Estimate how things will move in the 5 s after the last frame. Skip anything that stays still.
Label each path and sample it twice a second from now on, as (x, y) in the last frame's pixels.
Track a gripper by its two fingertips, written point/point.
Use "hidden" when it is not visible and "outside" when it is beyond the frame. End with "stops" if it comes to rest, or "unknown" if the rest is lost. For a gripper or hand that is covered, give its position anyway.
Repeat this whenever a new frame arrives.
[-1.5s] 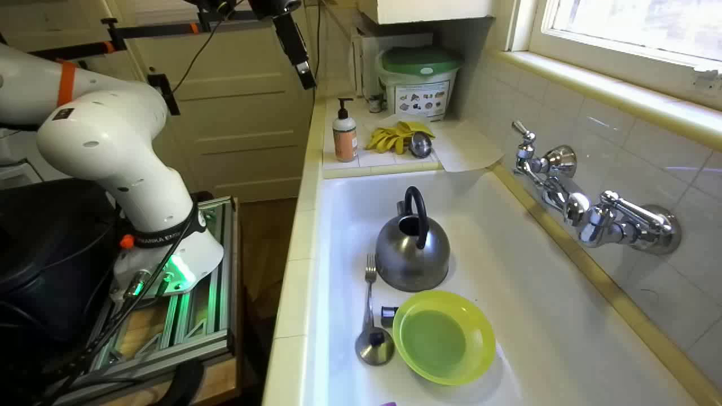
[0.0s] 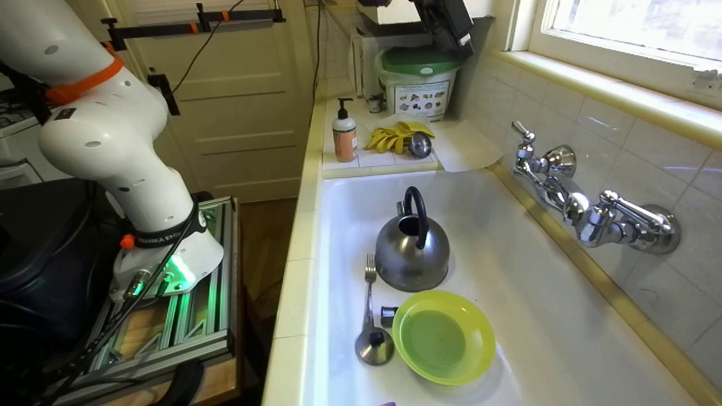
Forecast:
gripper: (469, 58)/(448, 52) (482, 60)/(460, 53) (513, 76)/(496, 70) (532, 104)/(529, 102) (542, 124)/(542, 124) (533, 132)/(532, 132) (531, 130)/(531, 130) (526, 130)/(526, 130) (526, 131)/(525, 131) (517, 134)/(517, 134) (512, 135)/(512, 135)

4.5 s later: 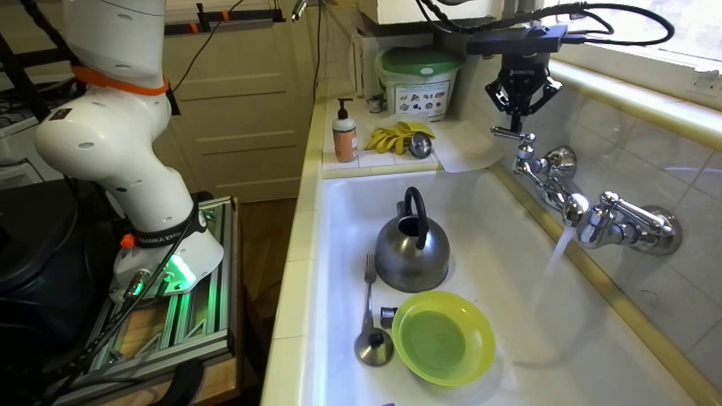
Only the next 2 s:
gripper: (516, 134)/(516, 134) (511, 135)/(511, 134) (507, 112)/(507, 112) (514, 92)/(505, 88) (517, 84)/(499, 76)

